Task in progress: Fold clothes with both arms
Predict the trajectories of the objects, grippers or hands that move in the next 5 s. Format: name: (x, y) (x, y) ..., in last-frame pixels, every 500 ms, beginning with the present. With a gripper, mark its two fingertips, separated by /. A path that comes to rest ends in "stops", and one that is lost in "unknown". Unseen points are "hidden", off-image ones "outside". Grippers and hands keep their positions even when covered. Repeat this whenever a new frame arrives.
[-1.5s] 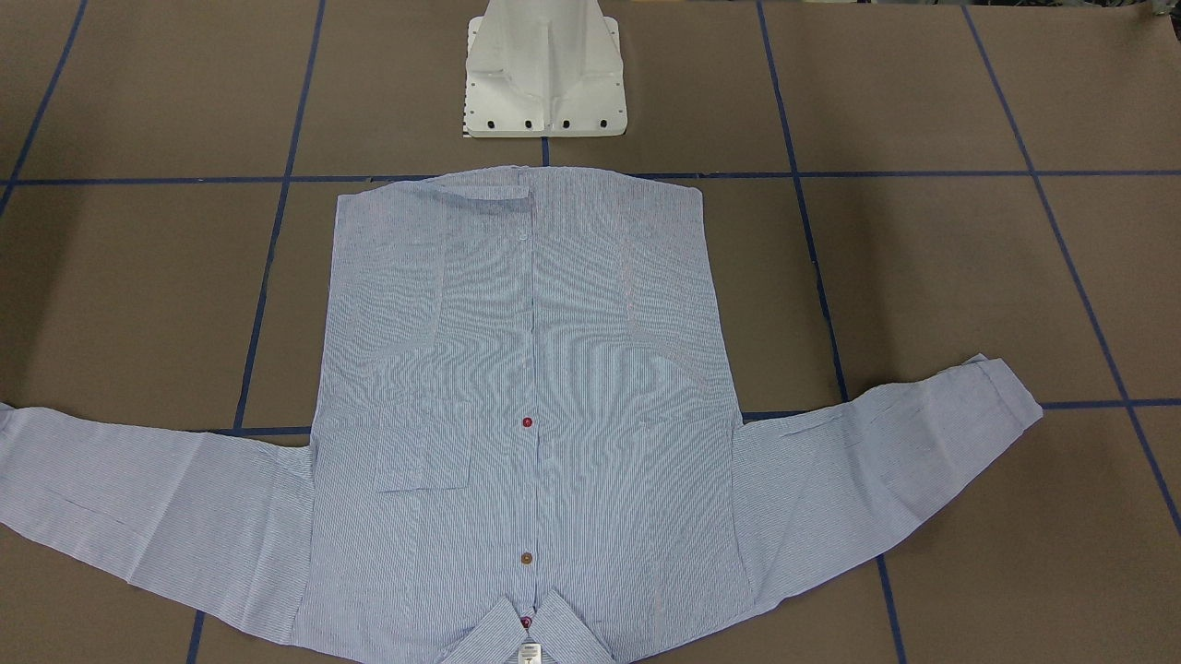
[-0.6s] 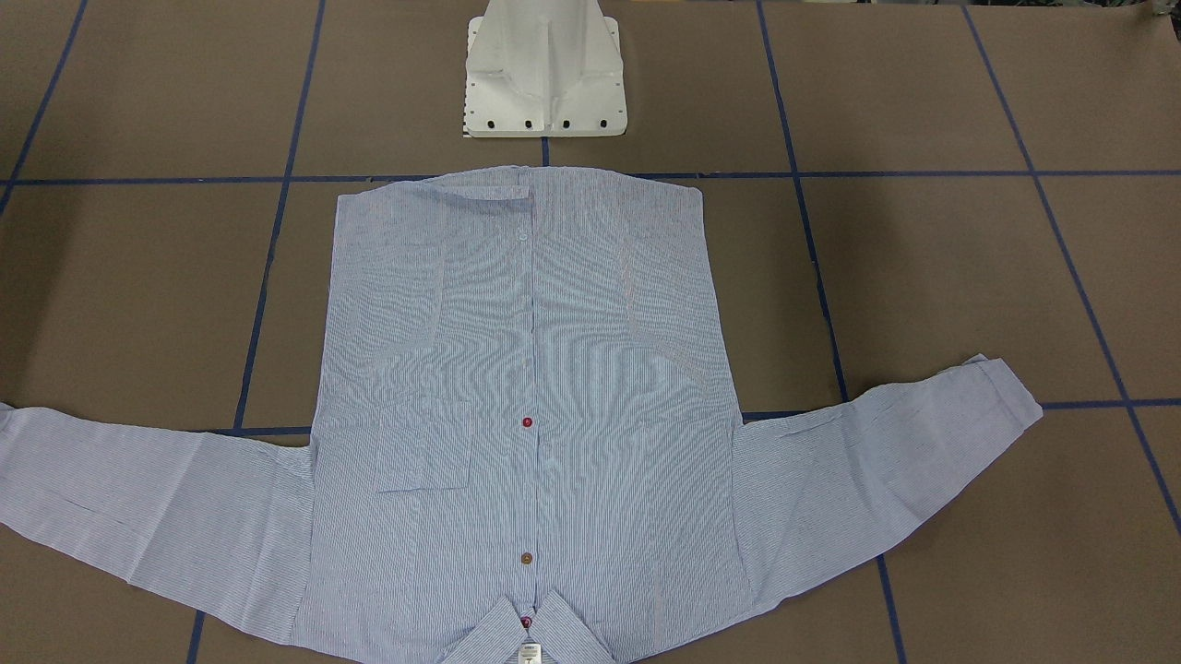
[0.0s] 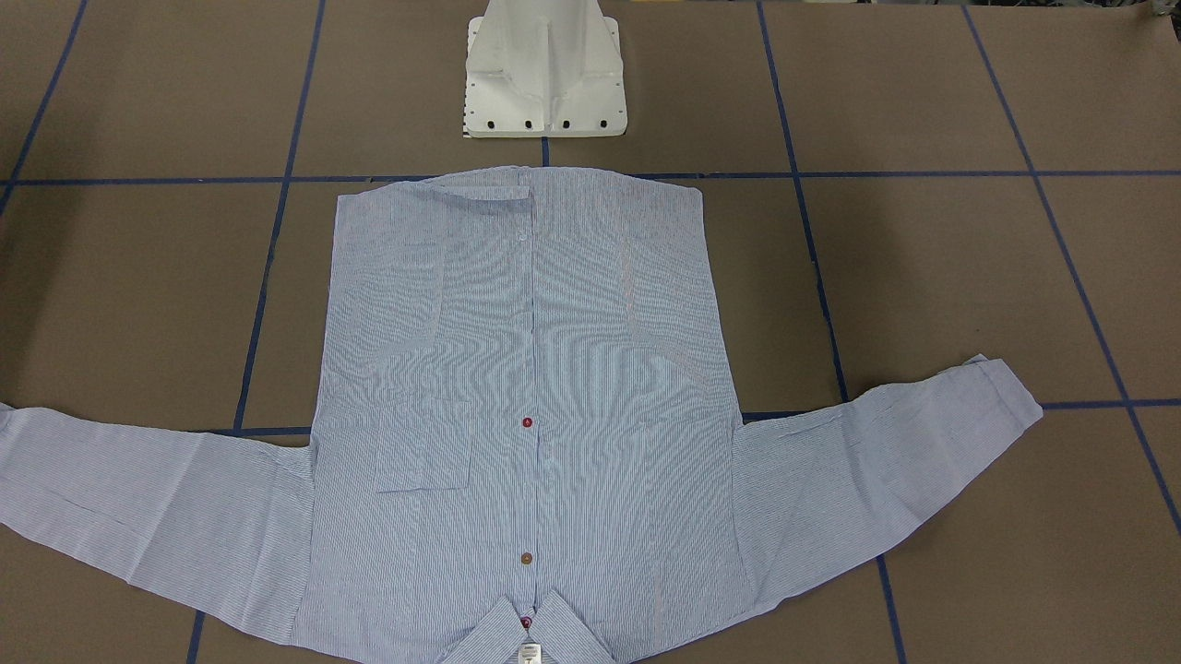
robot's right gripper: outside outside outside (7, 447)/outside outside outside outside outside outside outside outside

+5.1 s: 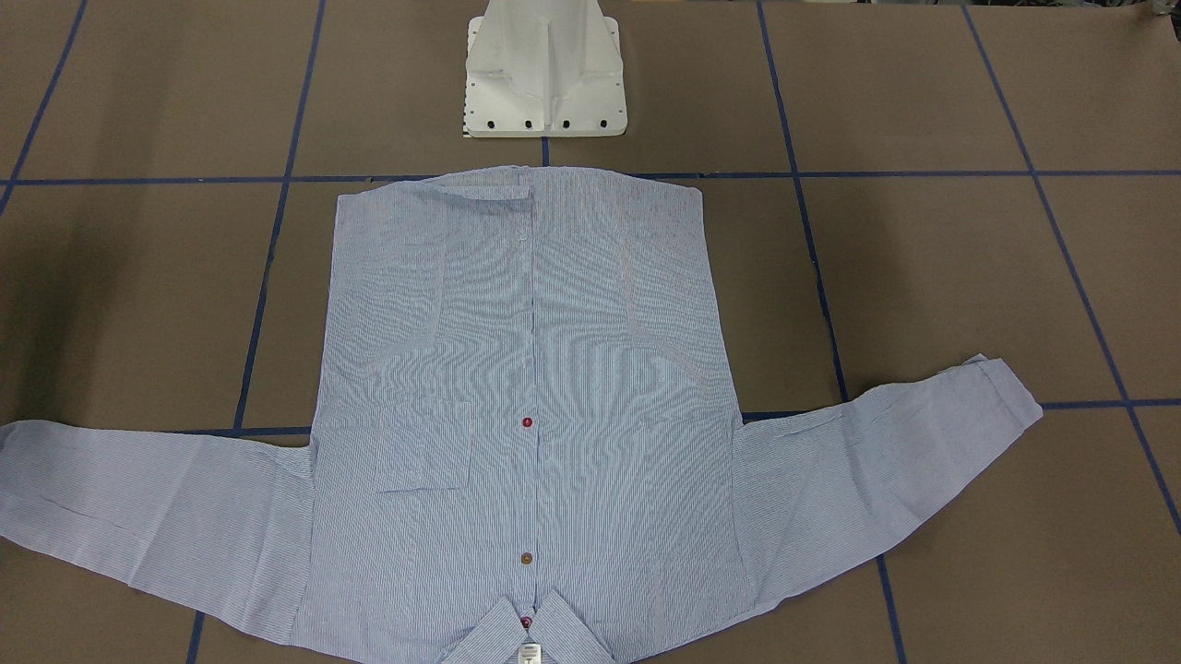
light blue striped shirt: (517, 443) (517, 443) (522, 442) (539, 440) (555, 438) (567, 437) stops
robot's right gripper: outside outside (1, 470)/outside (178, 486)/(177, 486) (405, 496)/(403, 496) (488, 523)/(486, 524) (544, 516)/(542, 517) (585, 502)/(583, 502) (628, 486)/(626, 486) (629, 485)/(628, 486) (622, 496)/(620, 496)

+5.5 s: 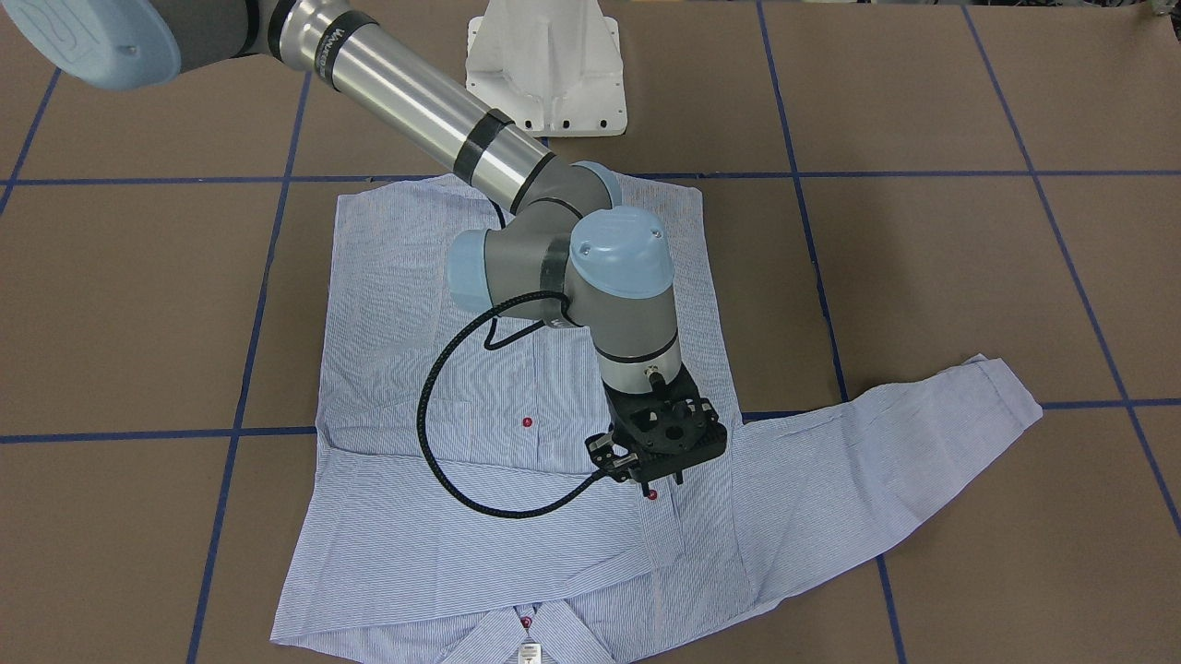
light blue striped shirt: (574, 433) (574, 433) (574, 433) (574, 433) (574, 433) (574, 433) (574, 433) (574, 432) (574, 431) (567, 429) (551, 429)
robot's left gripper: outside outside outside (1149, 364)/(1092, 376) (1063, 378)/(1022, 400) (1039, 386)/(1001, 406) (1022, 389)/(990, 404) (999, 397)/(999, 398) (988, 382)/(987, 382) (944, 365)/(943, 365) (855, 374)/(855, 375)
robot's right gripper: (672, 481)/(650, 490) (721, 446)/(647, 468) (638, 393)/(559, 406) (488, 334)/(405, 345) (373, 304)/(286, 320) (361, 295)/(274, 312) (362, 295)/(275, 312) (352, 297)/(264, 314) (341, 293)/(255, 309) (292, 285)/(209, 295) (233, 255)/(151, 262)

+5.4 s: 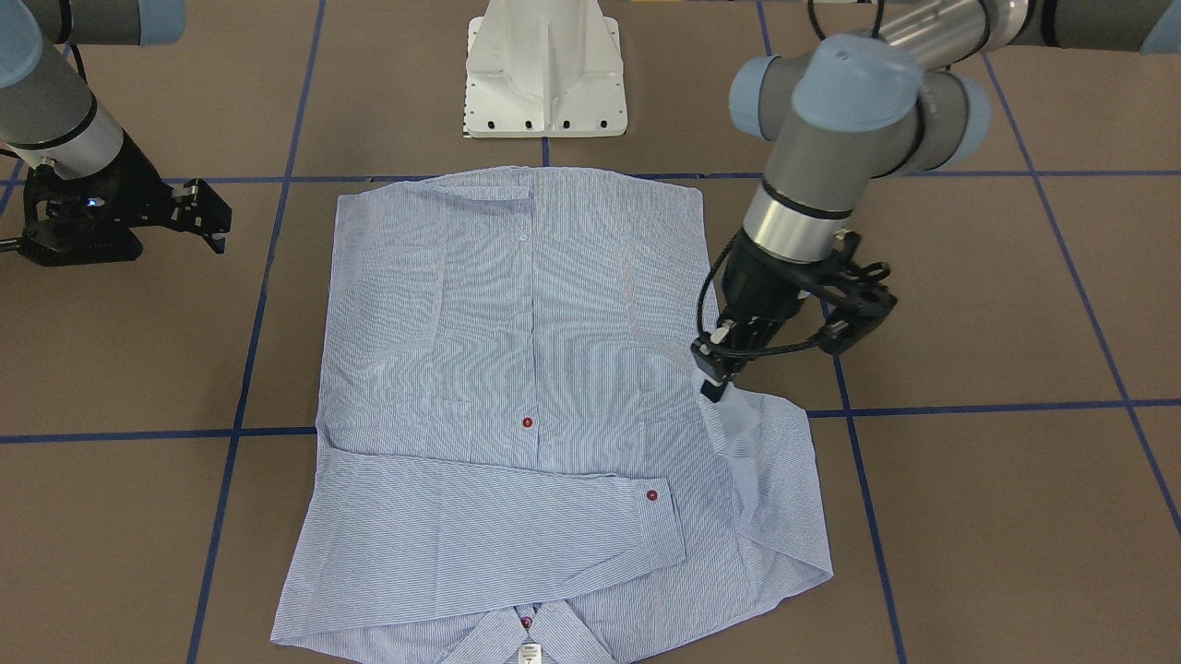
robot's left gripper: (713, 396)/(712, 397) (605, 405)/(604, 405) (535, 415)/(534, 415) (505, 435)/(504, 434) (465, 440)/(464, 440) (465, 452)/(463, 452) (447, 455)/(446, 454) (436, 454)/(435, 454) (437, 443)/(436, 443) (416, 419)/(415, 419) (394, 379)/(342, 360)

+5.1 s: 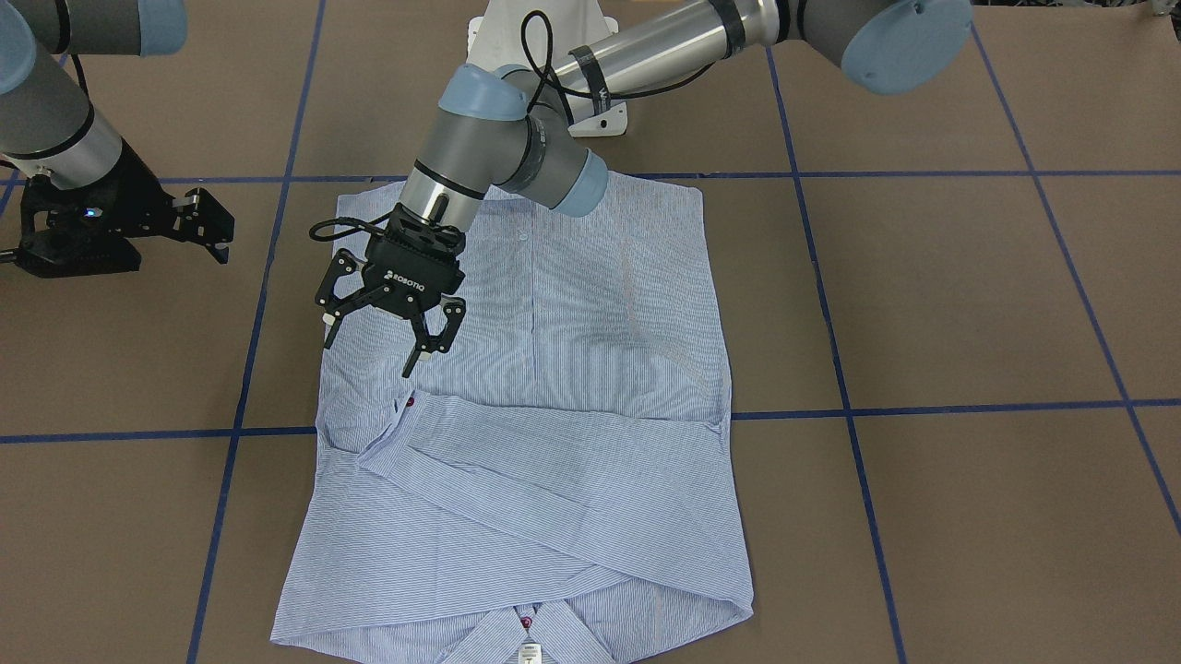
robot's left gripper: (397, 376)/(332, 351) (434, 391)/(358, 361) (589, 388)/(521, 368) (704, 351)/(640, 335) (752, 283)/(685, 271) (749, 271)/(681, 256) stops
robot's right gripper: (223, 258)/(142, 265) (234, 257)/(154, 269) (283, 246)/(209, 260) (361, 222)/(294, 234) (397, 204)/(335, 212) (369, 203)/(311, 206) (363, 204)/(314, 206) (365, 199)/(323, 201) stops

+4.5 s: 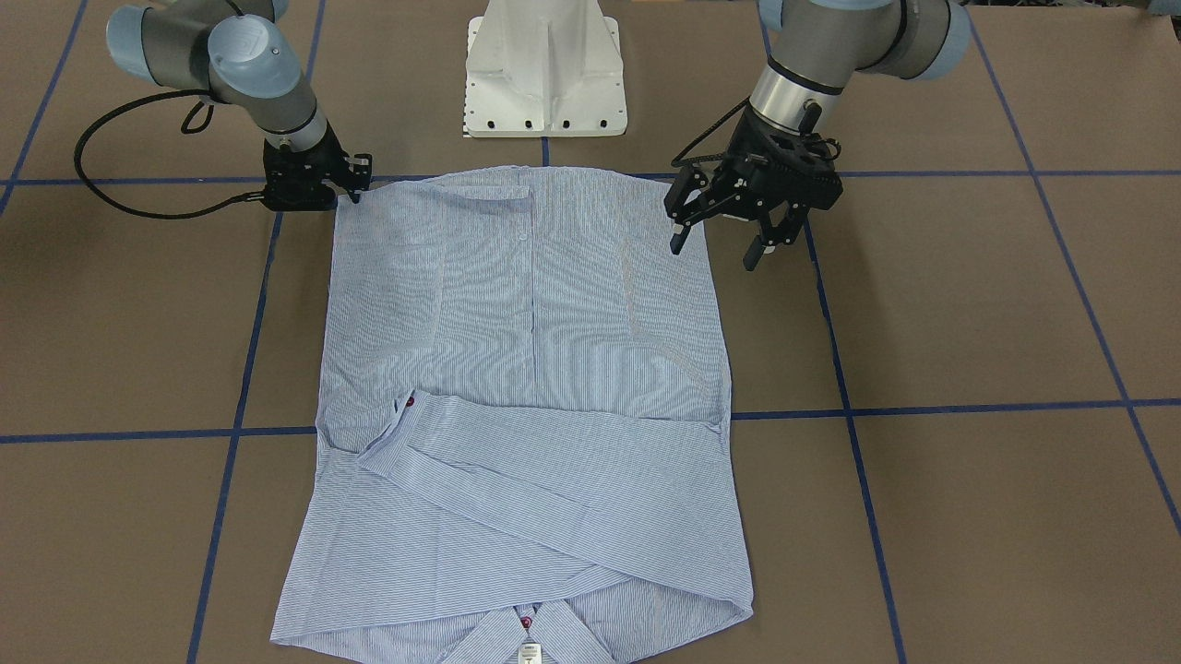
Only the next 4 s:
robot's left gripper: (743, 269)/(676, 254) (743, 269)/(675, 254) (743, 269)/(675, 254) (743, 269)/(675, 254) (745, 268)/(678, 255) (729, 228)/(672, 224) (711, 185)/(662, 187) (700, 180)/(663, 182) (711, 182)/(673, 186)
robot's right gripper: (355, 199)/(324, 200) (357, 197)/(328, 198) (353, 196)/(335, 196) (346, 196)/(343, 196) (355, 184)/(354, 184) stops

